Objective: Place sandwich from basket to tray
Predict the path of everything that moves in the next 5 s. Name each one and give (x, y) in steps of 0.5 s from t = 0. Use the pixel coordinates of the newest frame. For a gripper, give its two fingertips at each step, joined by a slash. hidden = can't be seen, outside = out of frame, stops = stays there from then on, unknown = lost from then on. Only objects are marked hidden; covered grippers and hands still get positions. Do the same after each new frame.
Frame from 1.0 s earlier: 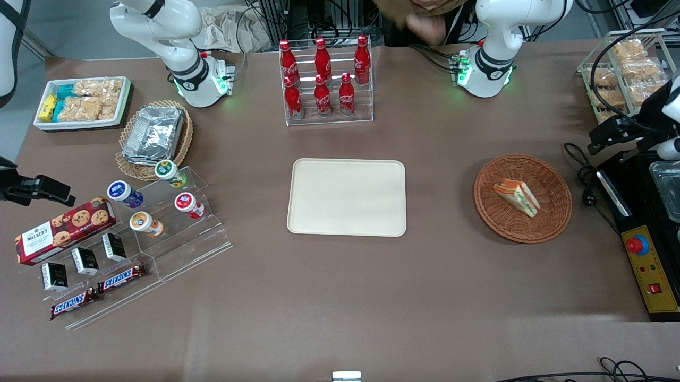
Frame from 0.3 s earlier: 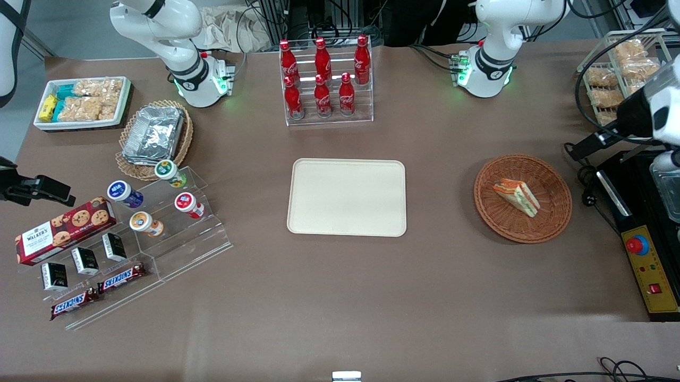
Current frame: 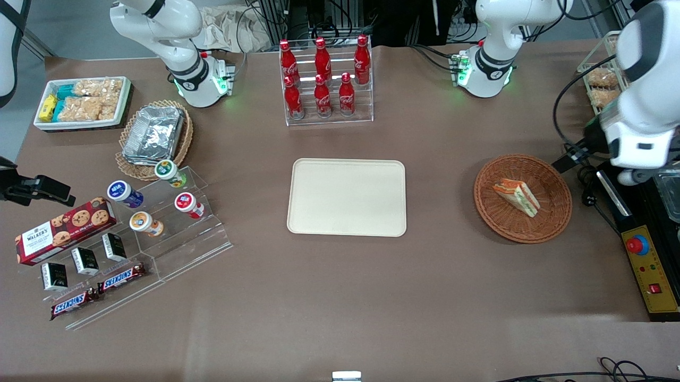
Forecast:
wrapped triangular sandwich: (517, 197) (517, 197) (517, 197) (517, 197) (517, 197) (520, 197) (547, 184) (560, 162) (481, 157) (449, 171) (417, 185)
gripper: (558, 167)/(586, 144) (531, 178)/(552, 155) (524, 189)/(540, 168) (513, 200)/(526, 178) (509, 199)/(518, 183) (513, 197)/(517, 189) (547, 176)/(552, 172) (552, 148)/(561, 145) (460, 135)/(469, 135) (396, 166)/(403, 166) (387, 177)/(393, 177)

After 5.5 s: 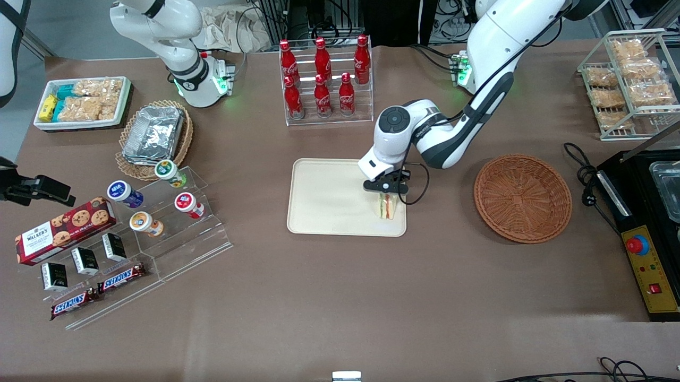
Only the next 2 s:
gripper: (383, 185)/(389, 185) (376, 188)/(399, 189) (376, 193)/(407, 189) (430, 182)/(468, 168) (550, 155)/(594, 145)

